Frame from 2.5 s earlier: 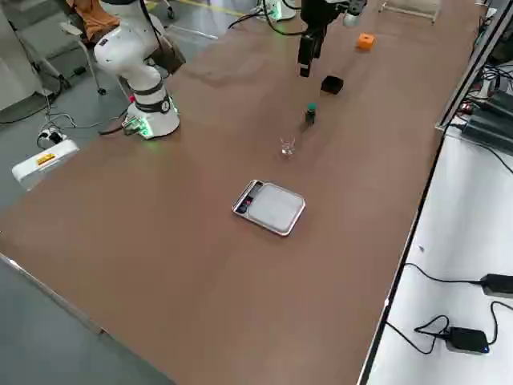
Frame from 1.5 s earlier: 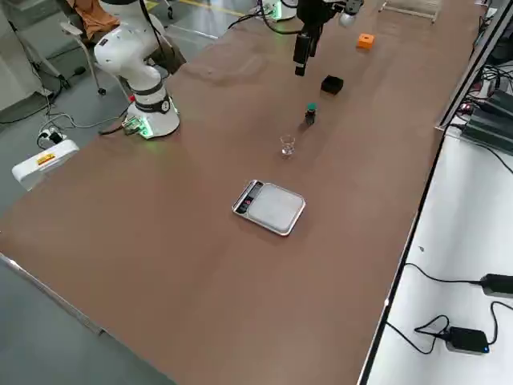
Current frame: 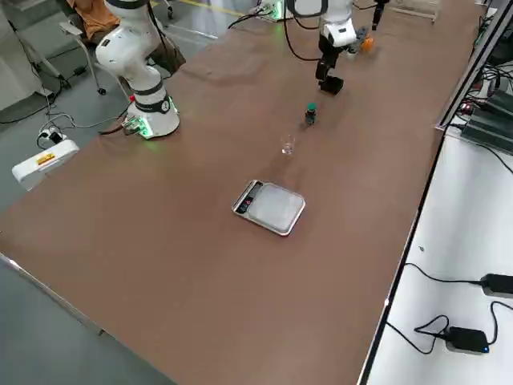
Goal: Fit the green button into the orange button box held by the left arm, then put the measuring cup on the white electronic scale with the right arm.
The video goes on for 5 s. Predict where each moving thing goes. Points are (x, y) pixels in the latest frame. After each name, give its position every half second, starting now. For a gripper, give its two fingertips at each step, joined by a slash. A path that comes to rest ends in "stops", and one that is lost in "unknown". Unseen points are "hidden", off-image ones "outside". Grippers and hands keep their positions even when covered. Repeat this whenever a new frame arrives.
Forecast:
green push button: (310, 113) (310, 113) (310, 113) (310, 113) (310, 113) (310, 113) (319, 97) (327, 82) (334, 69) (336, 72) (335, 74)
robot's left gripper: (374, 29)/(377, 22) (370, 33)/(373, 26) (368, 38)/(371, 31) (368, 41)/(371, 35) (369, 41)/(372, 34) (368, 41)/(371, 34) (367, 40)/(370, 33) (365, 41)/(368, 33) (364, 42)/(366, 35) stops
robot's right gripper: (323, 84)/(332, 68) (305, 100)/(314, 86) (302, 103)/(313, 90) (303, 111)/(314, 99) (307, 113)/(317, 103) (307, 115)/(315, 108) (310, 114)/(315, 109) (320, 94)/(324, 90) (331, 72)/(335, 67) stops

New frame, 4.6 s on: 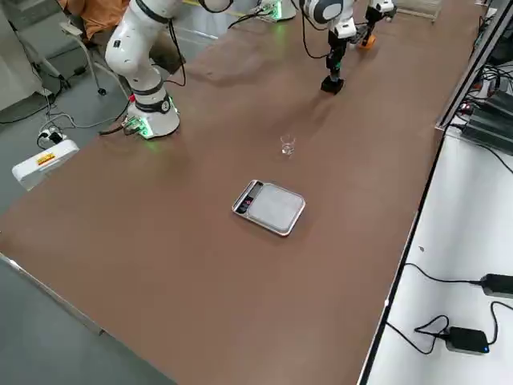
orange button box: (366, 41) (370, 38) (375, 34) (382, 27) (386, 22) (381, 27) (377, 31) (364, 43) (351, 55) (337, 67) (338, 68)
robot's left gripper: (364, 44)/(368, 37) (367, 44)/(370, 37) (378, 33)/(380, 26) (384, 28)/(386, 21) (388, 23)/(390, 17) (382, 29)/(385, 22) (376, 36)/(380, 29) (363, 51)/(368, 43) (342, 61)/(349, 54) (336, 70)/(342, 62) (336, 71)/(342, 62)
robot's right gripper: (334, 73)/(338, 68) (332, 75)/(335, 70) (331, 76)/(335, 72) (330, 77)/(335, 72) (330, 78)/(337, 70) (333, 74)/(343, 63) (339, 63)/(352, 52) (325, 52)/(339, 42) (296, 39)/(313, 26) (265, 49)/(283, 32) (255, 48)/(273, 31)

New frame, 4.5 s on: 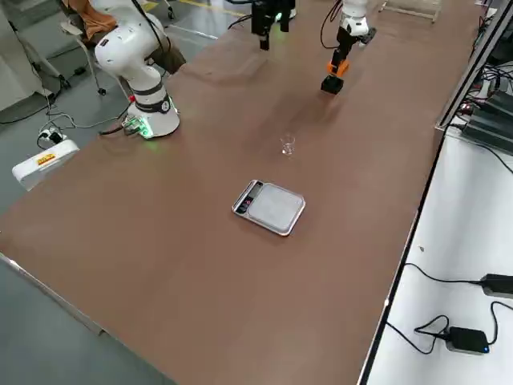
robot's right gripper: (265, 49)/(283, 32) (255, 48)/(273, 31) (272, 65)/(288, 48) (294, 75)/(311, 58) (307, 98)/(322, 82) (297, 120)/(312, 106) (291, 138)/(306, 125) (293, 137)/(304, 128) (289, 138)/(298, 130) (289, 138)/(297, 132) (290, 140)/(296, 135)

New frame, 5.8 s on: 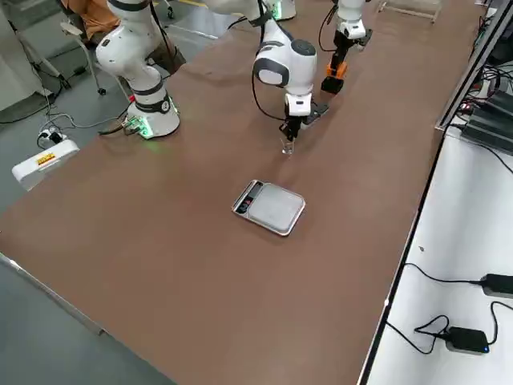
clear measuring cup: (288, 145) (288, 145) (288, 145) (288, 145) (289, 143) (290, 141) (288, 145) (283, 157) (278, 169) (278, 181) (278, 192)
robot's right gripper: (291, 140)/(295, 136) (291, 141)/(294, 138) (292, 141)/(294, 139) (292, 141)/(293, 140) (292, 141)/(293, 140) (293, 138)/(294, 137) (296, 134)/(297, 133) (294, 141)/(295, 140) (280, 163)/(281, 162) (281, 174)/(281, 173) (278, 191)/(279, 190)

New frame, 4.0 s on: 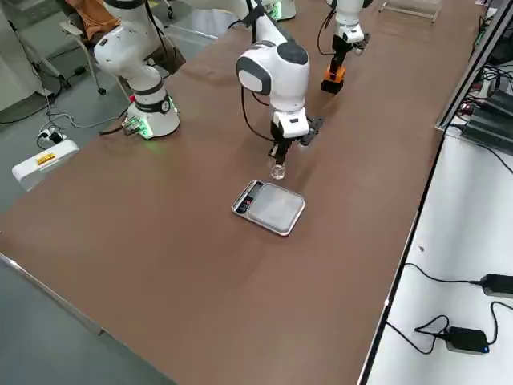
clear measuring cup: (278, 169) (278, 181) (278, 192) (277, 201) stops
robot's left gripper: (334, 77)/(339, 69) (334, 78)/(338, 69) (333, 78)/(338, 69) (333, 78)/(338, 69) (332, 78)/(337, 69) (332, 78)/(338, 68) (333, 78)/(338, 68) (334, 77)/(339, 67) (335, 76)/(340, 66) (337, 72)/(342, 63) (342, 68)/(344, 64)
robot's right gripper: (280, 163)/(281, 162) (281, 174)/(281, 173) (278, 191)/(279, 190) (279, 194)/(279, 192) (278, 195)/(280, 191) (278, 196)/(281, 189) (278, 196)/(282, 186) (276, 190)/(281, 180) (280, 182)/(287, 167) (285, 141)/(296, 121) (285, 69)/(297, 51)

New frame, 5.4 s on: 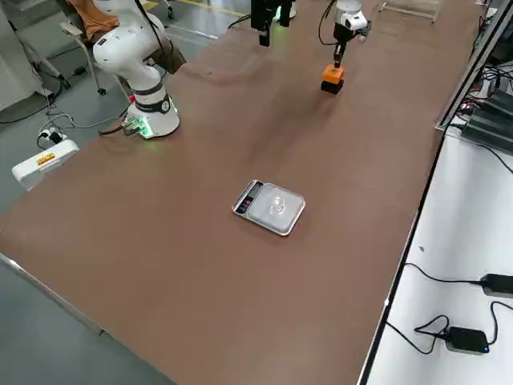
robot's right gripper: (266, 44)/(284, 27) (263, 48)/(282, 30) (259, 48)/(279, 31) (261, 49)/(281, 31) (259, 50)/(280, 34) (268, 50)/(288, 35) (269, 51)/(289, 35) (269, 52)/(289, 36) (269, 53)/(289, 37) (269, 60)/(289, 44) (273, 60)/(292, 44)

